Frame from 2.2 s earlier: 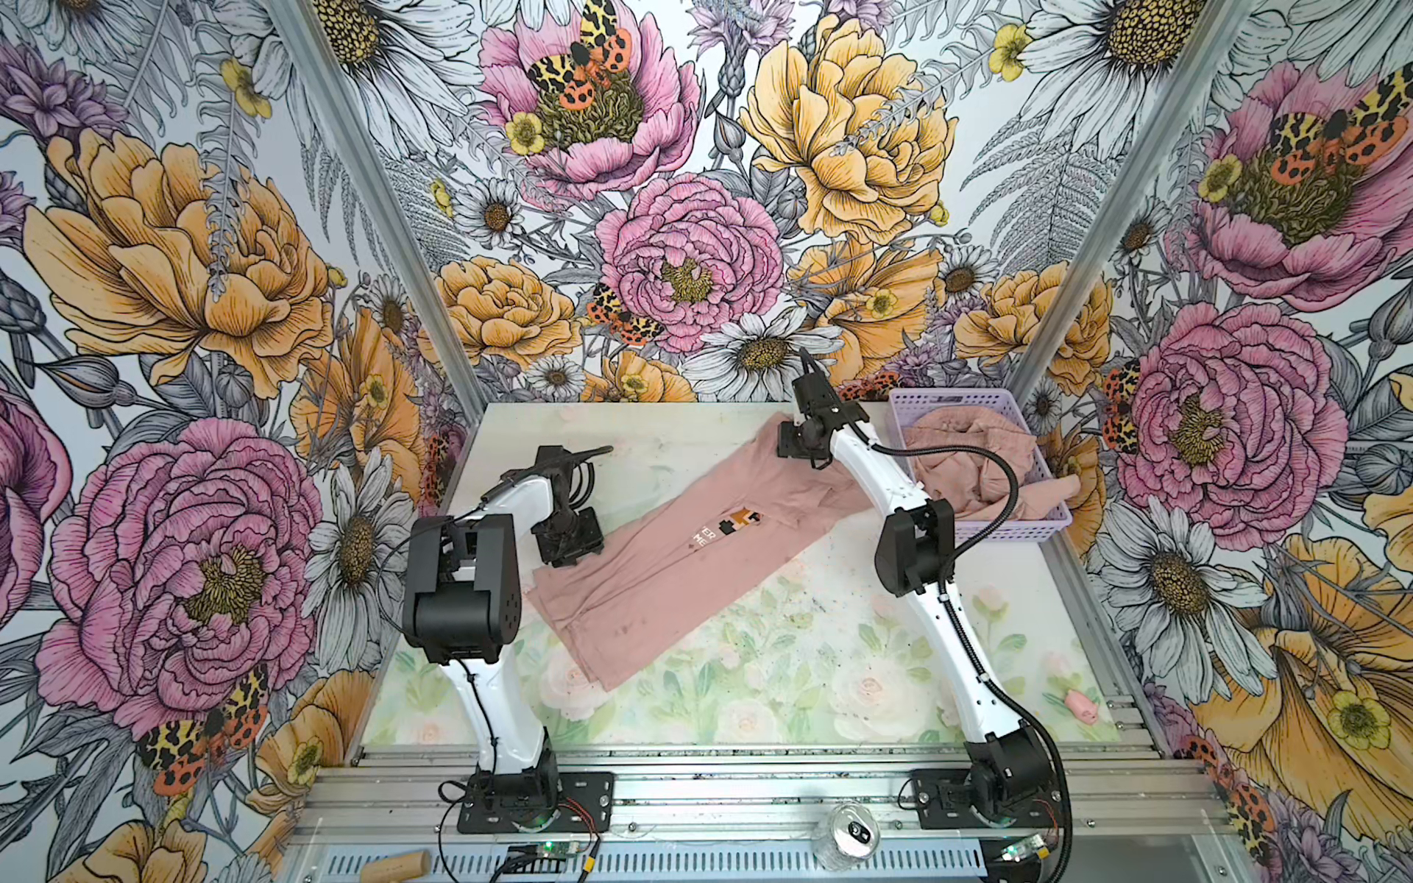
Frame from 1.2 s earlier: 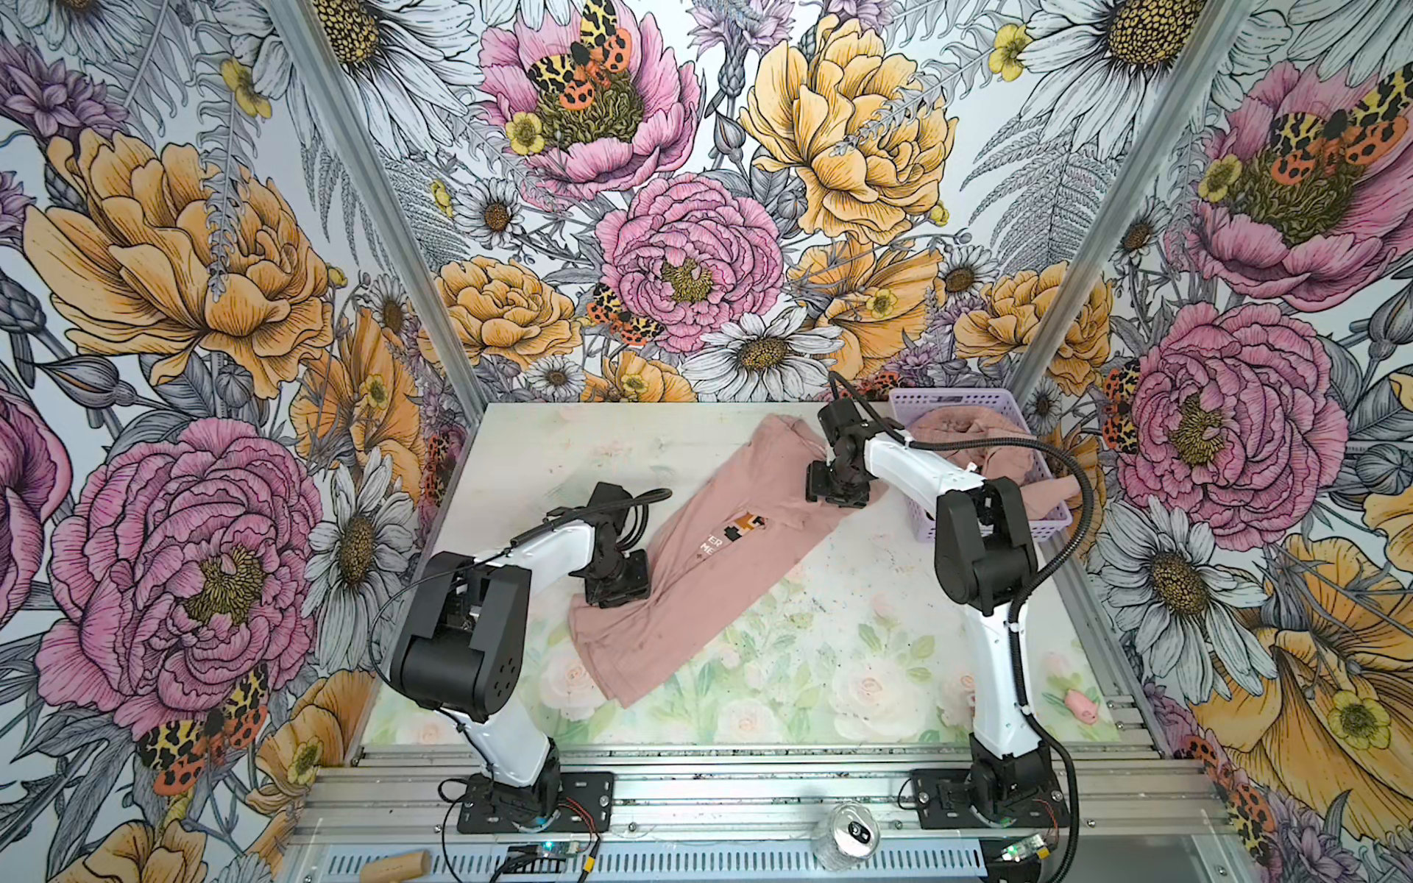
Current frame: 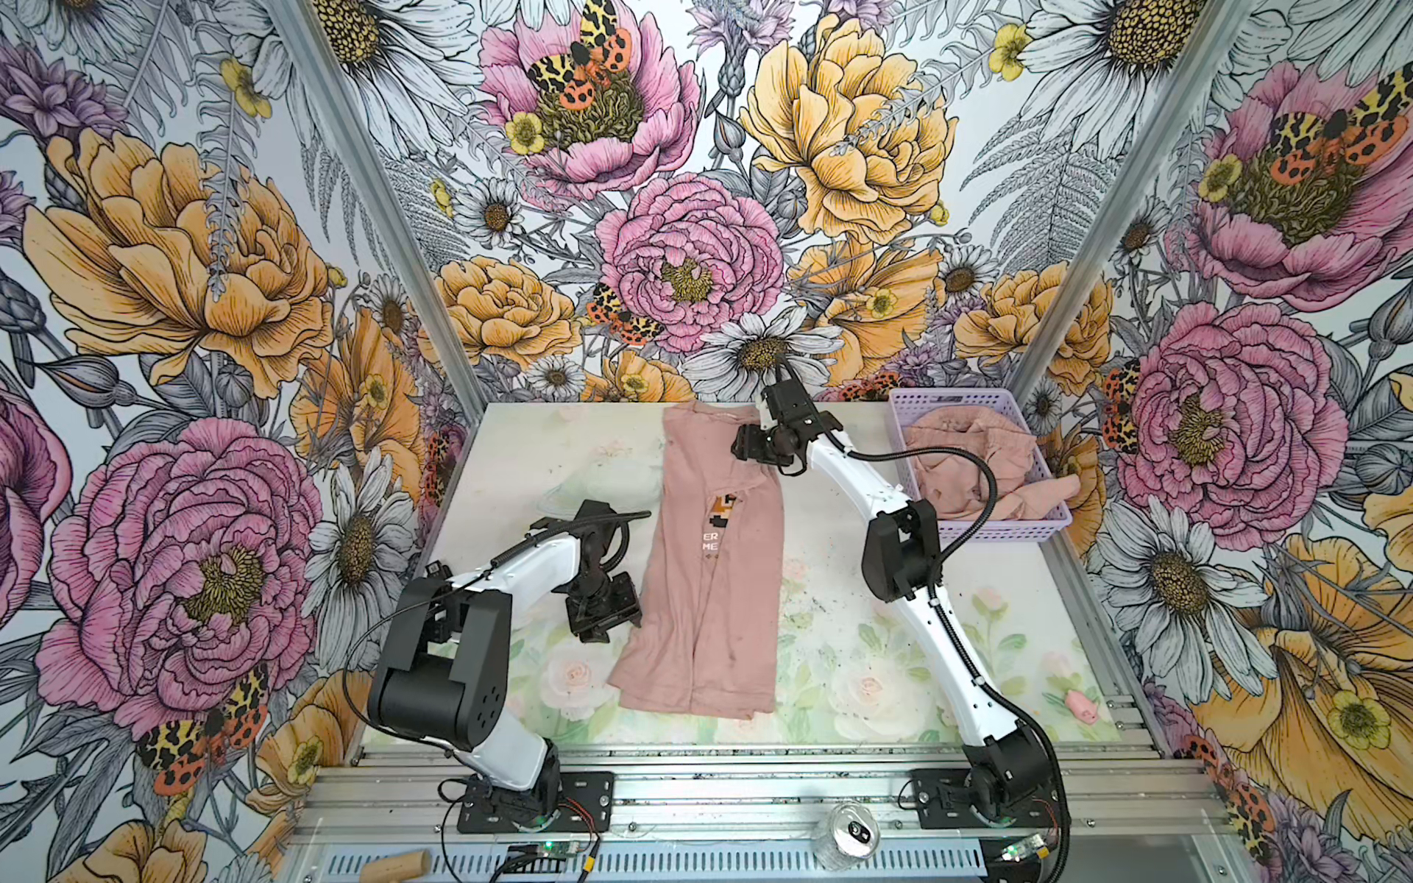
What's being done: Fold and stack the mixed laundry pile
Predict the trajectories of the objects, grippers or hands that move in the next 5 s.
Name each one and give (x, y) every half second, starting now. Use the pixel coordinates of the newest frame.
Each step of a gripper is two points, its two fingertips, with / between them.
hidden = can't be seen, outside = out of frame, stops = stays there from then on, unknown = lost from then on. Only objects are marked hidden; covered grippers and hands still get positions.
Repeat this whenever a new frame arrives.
pink T-shirt with print: (713, 565) (713, 565) (714, 568) (714, 573) (715, 577) (715, 578) (715, 578) (715, 571) (716, 545) (718, 520) (716, 509)
left gripper: (601, 642)/(638, 623) (608, 664)/(643, 648) (612, 684)/(646, 668) (614, 701)/(647, 684) (616, 718)/(649, 701) (620, 722)/(653, 704) (635, 715)/(648, 706) (642, 681)/(650, 675) (650, 616)/(659, 611) (657, 552)/(666, 548) (653, 524)/(661, 519)
right gripper: (733, 450)/(744, 459) (758, 529)/(777, 538) (768, 593)/(792, 602) (767, 646)/(794, 657) (766, 700)/(797, 711) (770, 713)/(795, 724) (774, 713)/(786, 721) (779, 685)/(787, 691) (777, 617)/(786, 623) (780, 549)/(788, 554) (781, 513)/(788, 517)

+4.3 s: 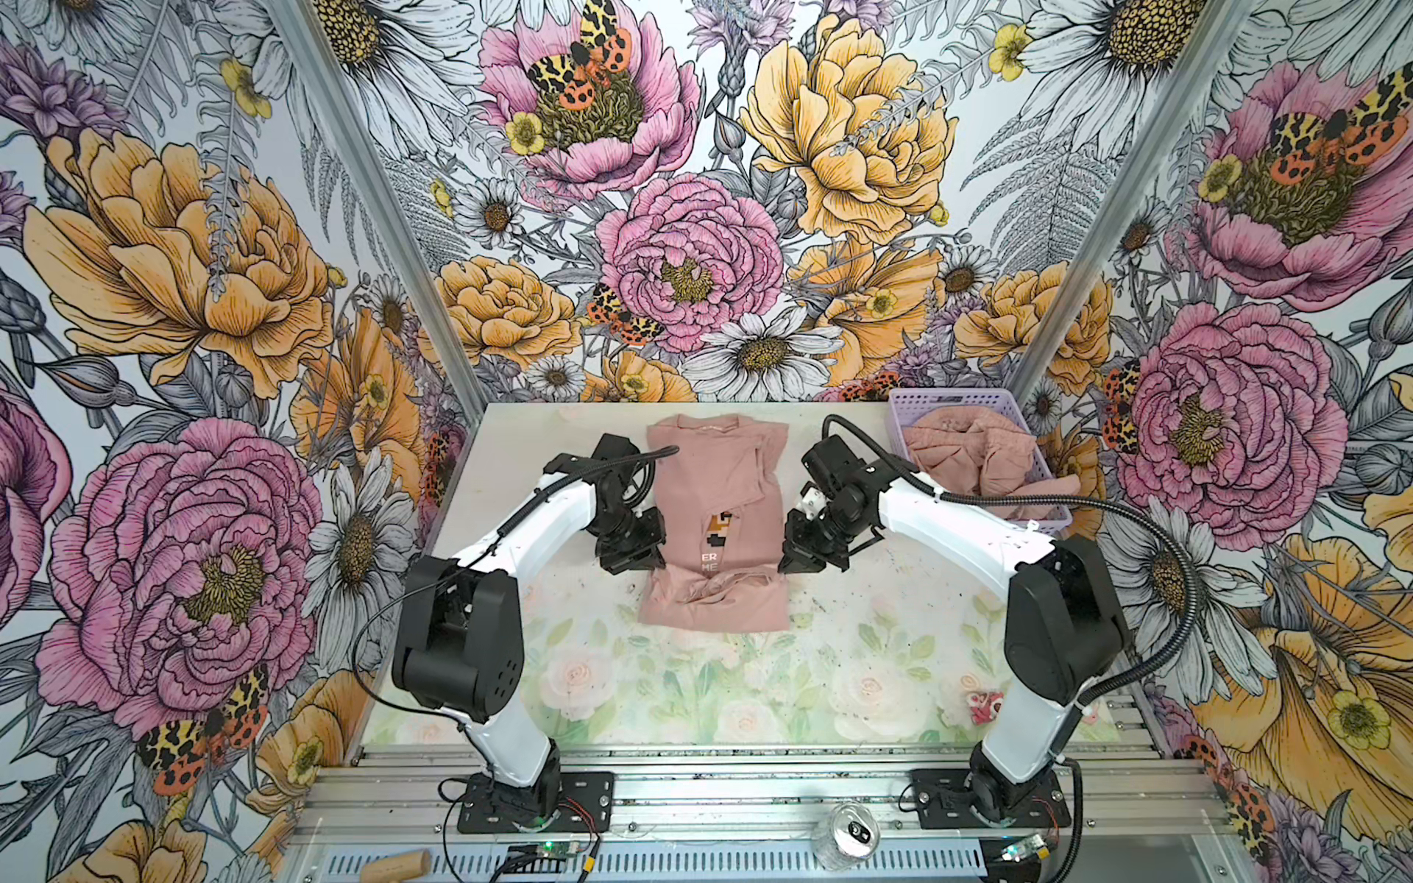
left gripper: (656, 567)/(665, 563) (656, 530)/(664, 525) (649, 518)/(659, 512) (645, 529)/(664, 515) (644, 540)/(670, 522) (656, 518)/(681, 502) (669, 497)/(692, 481) (659, 516)/(681, 499) (642, 568)/(665, 550) (638, 586)/(661, 570) (639, 596)/(658, 584)
right gripper: (777, 567)/(786, 572) (783, 521)/(789, 526) (778, 502)/(787, 507) (767, 504)/(785, 514) (744, 517)/(768, 530) (744, 492)/(767, 507) (744, 467)/(766, 484) (753, 502)/(778, 517) (765, 562)/(789, 575) (770, 577)/(790, 587) (775, 586)/(789, 594)

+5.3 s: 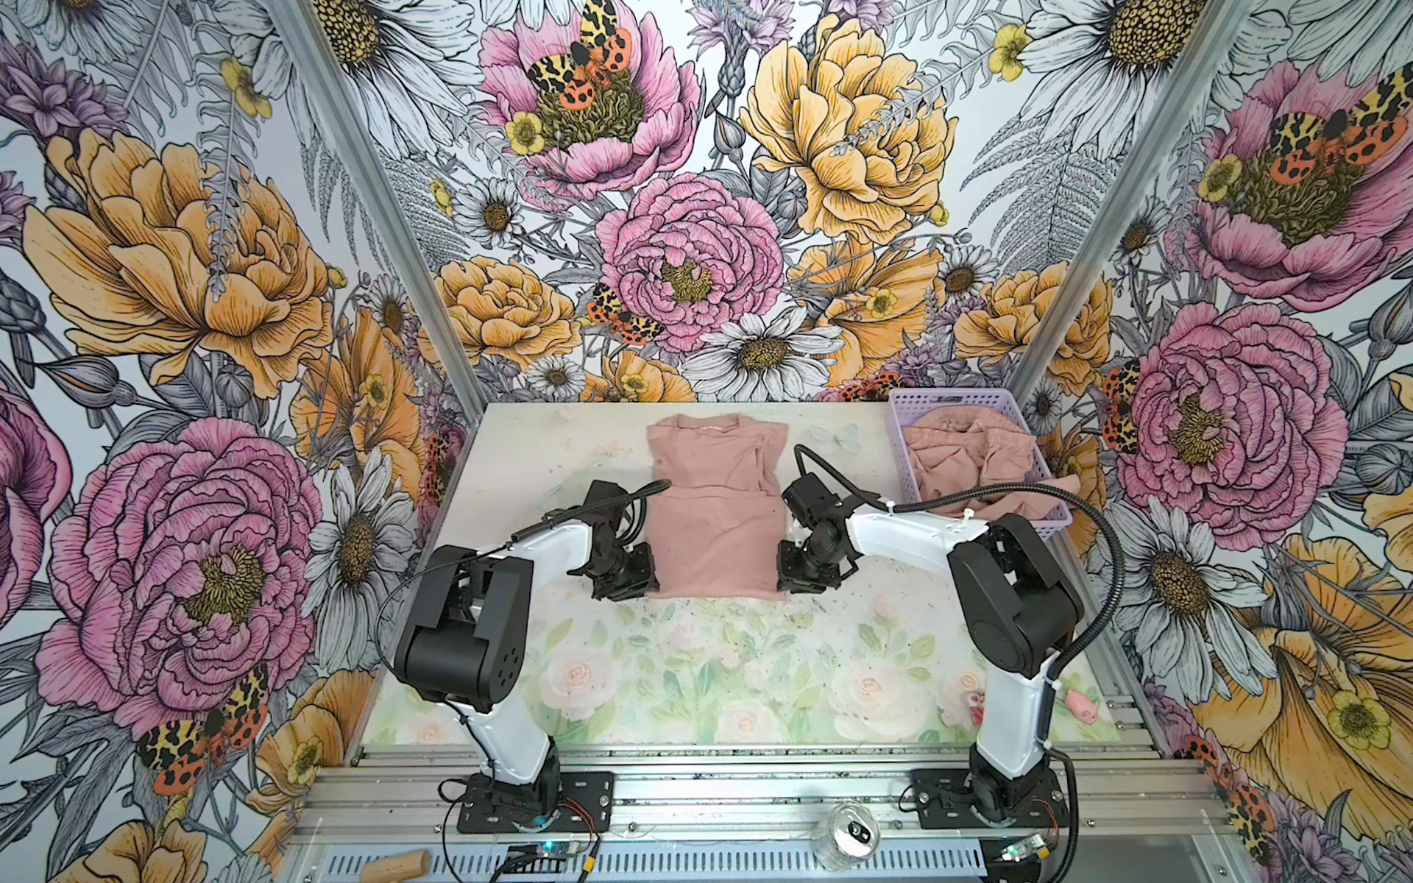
pink T-shirt with print: (715, 506) (715, 506) (715, 506) (716, 513) (721, 543) (726, 545) (725, 522) (726, 511) stops
left gripper: (642, 596)/(658, 587) (646, 595)/(658, 588) (649, 594)/(658, 589) (650, 602)/(658, 597) (654, 633)/(661, 626) (657, 608)/(664, 601) (660, 525)/(667, 518) (657, 486)/(665, 480) (655, 472)/(667, 466) (660, 478)/(679, 466) (665, 483)/(691, 466)
right gripper: (777, 587)/(788, 594) (776, 588)/(787, 594) (775, 589)/(784, 594) (780, 595)/(787, 601) (794, 617)/(801, 622) (796, 592)/(803, 598) (784, 506)/(790, 513) (775, 460)/(782, 466) (768, 449)/(777, 455) (756, 452)/(772, 462) (744, 455)/(766, 468)

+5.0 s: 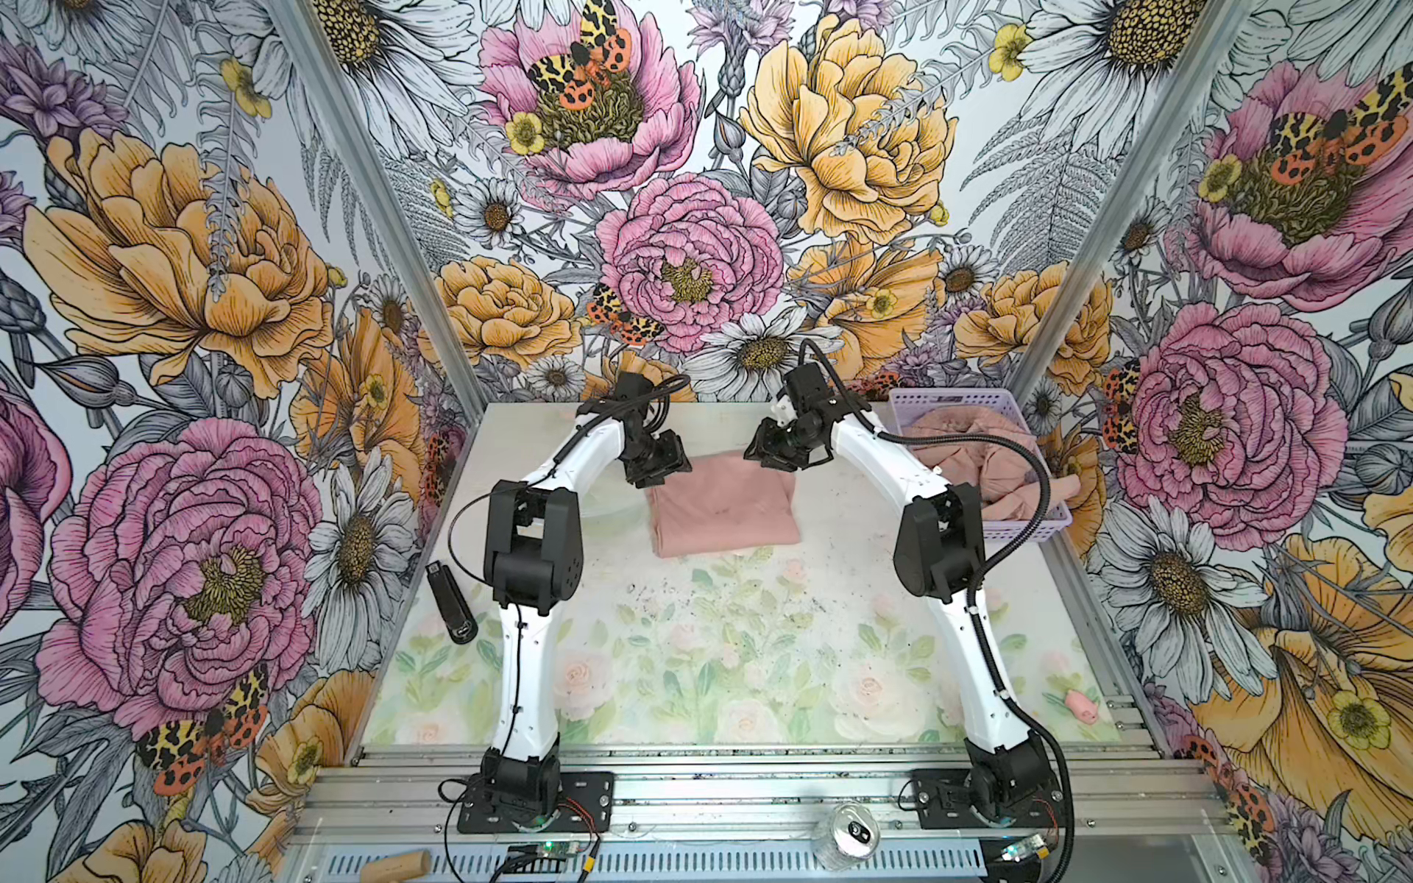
pink T-shirt with print: (724, 503) (724, 503) (724, 503) (724, 503) (724, 503) (724, 503) (706, 507) (639, 504) (572, 501) (524, 500) (508, 503)
left gripper: (665, 483)/(691, 466) (658, 490)/(684, 474) (665, 488)/(693, 473) (704, 488)/(736, 475) (731, 503)/(760, 493) (735, 510)/(757, 504) (719, 518)/(735, 514) (652, 514)/(666, 511) (584, 510)/(598, 507) (538, 508)/(551, 506) (532, 509)/(550, 504)
right gripper: (744, 455)/(766, 468) (751, 471)/(772, 483) (763, 477)/(785, 488) (785, 477)/(807, 487) (801, 487)/(822, 496) (810, 489)/(831, 498) (816, 489)/(838, 498) (812, 483)/(834, 492) (808, 476)/(830, 485) (814, 463)/(835, 472) (853, 436)/(871, 443)

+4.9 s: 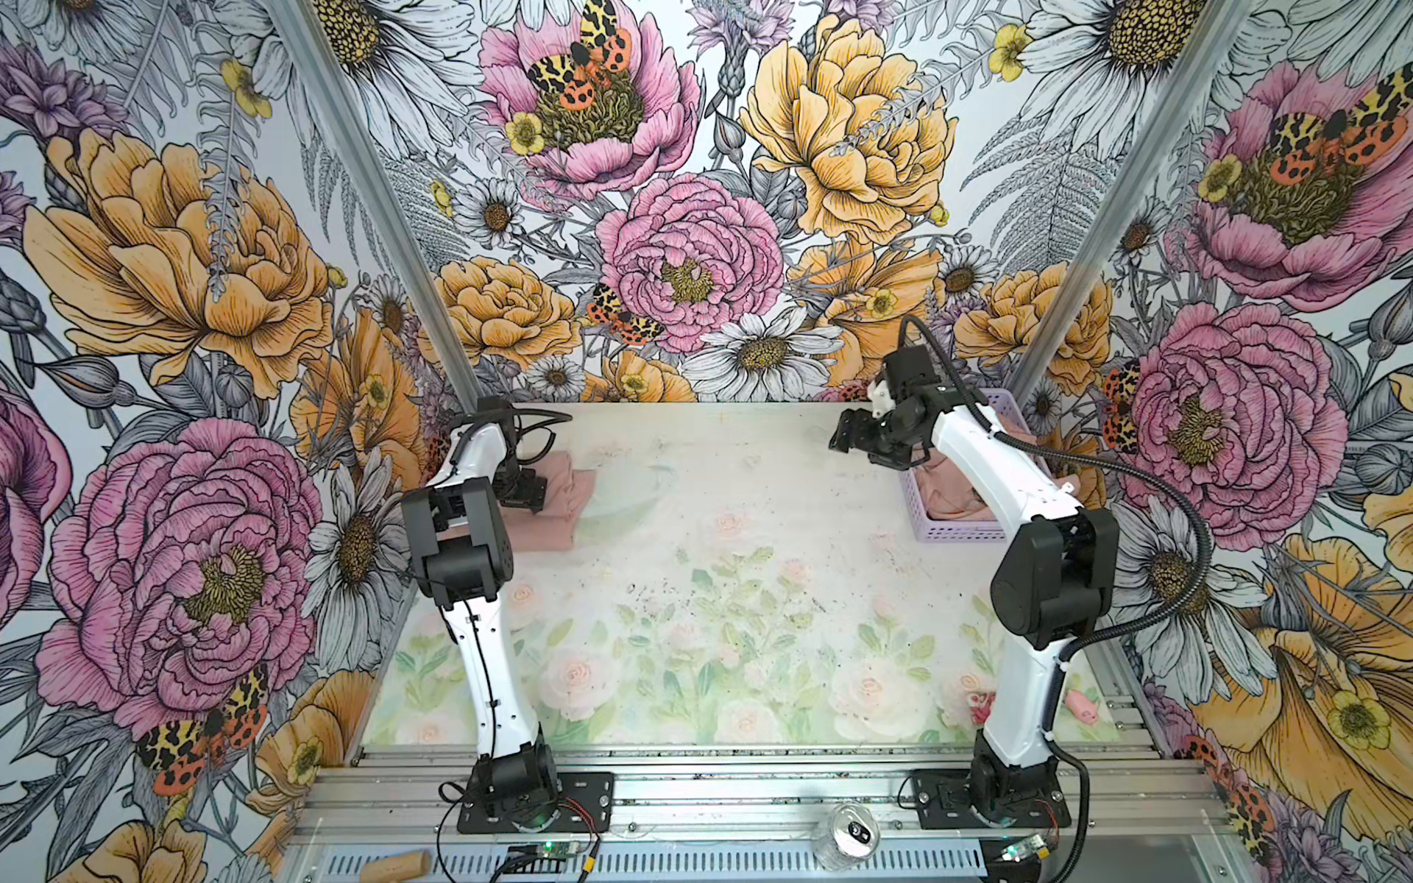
plain pink garment: (976, 464) (976, 464) (976, 464) (975, 457) (934, 424) (824, 467) (752, 573) (742, 616) (741, 616) (743, 592) (753, 532)
left gripper: (528, 510)/(541, 508) (585, 499)/(605, 492) (656, 498)/(677, 488) (705, 510)/(723, 496) (685, 509)/(702, 491) (633, 505)/(646, 479) (632, 516)/(646, 488) (656, 539)/(673, 517) (659, 540)/(672, 528) (651, 515)/(659, 508) (634, 472)/(641, 465)
right gripper: (830, 444)/(848, 453) (891, 449)/(915, 463) (928, 458)/(952, 475) (950, 419)/(964, 429) (940, 355)/(947, 364) (833, 383)/(839, 393) (759, 455)/(774, 474) (780, 526)/(798, 547) (812, 598)/(826, 614) (849, 597)/(856, 608) (906, 484)/(910, 495)

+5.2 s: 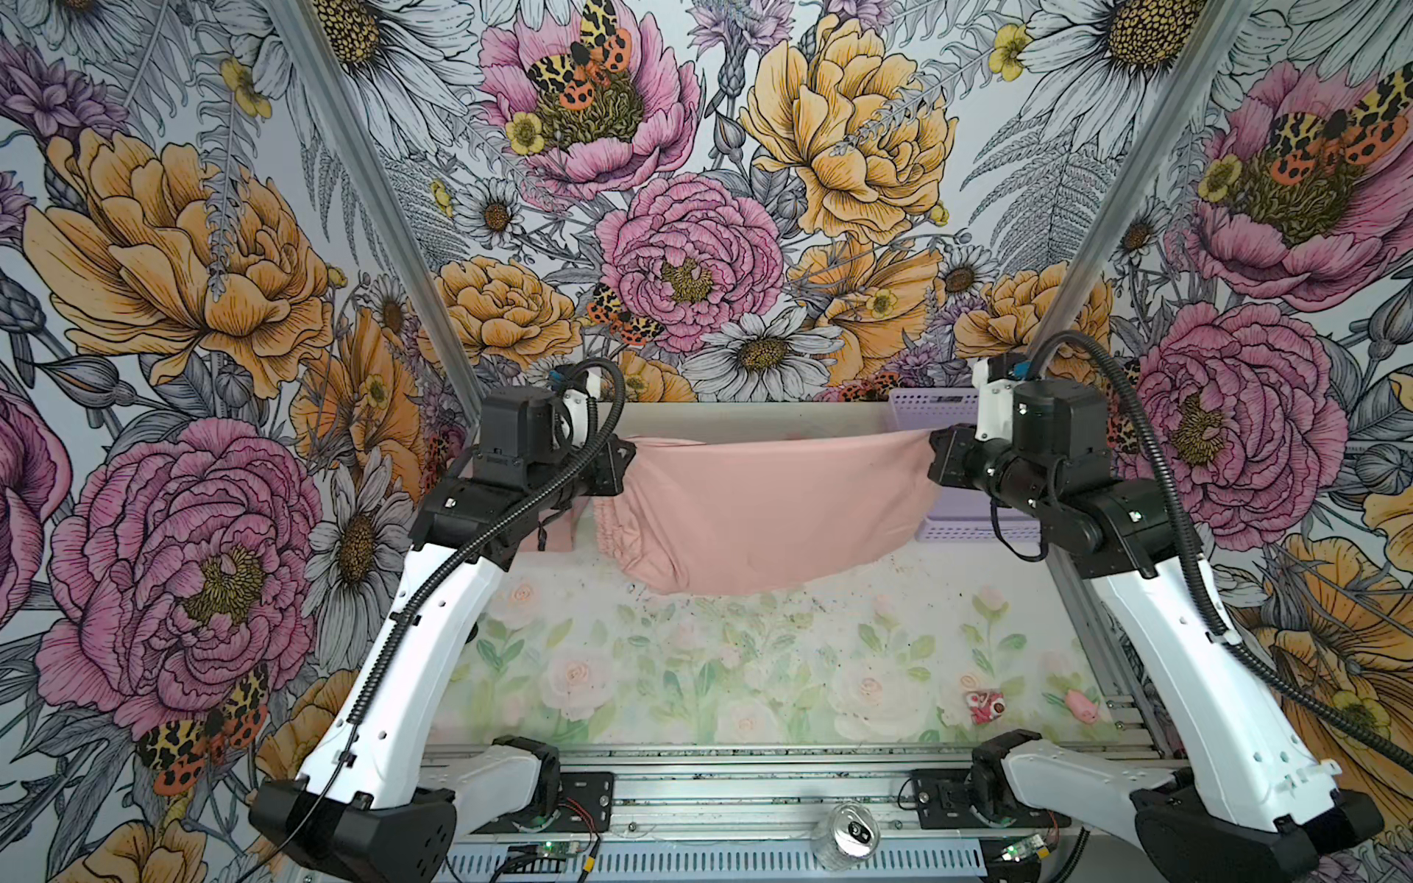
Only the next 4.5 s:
plain pink garment: (757, 508) (840, 564) (892, 596) (898, 594) (843, 584) (803, 582) (772, 579) (770, 568) (768, 558) (766, 552)
left gripper: (627, 455)/(634, 448) (666, 518)/(681, 503) (753, 594)/(771, 578) (795, 627)/(804, 620) (715, 578)/(723, 571) (680, 566)/(689, 560) (655, 555)/(664, 550) (652, 537)/(661, 531) (649, 519)/(658, 512) (647, 508)/(656, 501)
right gripper: (929, 439)/(932, 450) (902, 472)/(908, 482) (901, 490)/(909, 501) (911, 500)/(924, 516) (893, 513)/(909, 531) (830, 505)/(842, 518) (785, 494)/(794, 503) (826, 482)/(834, 491) (867, 471)/(874, 480) (892, 464)/(899, 472)

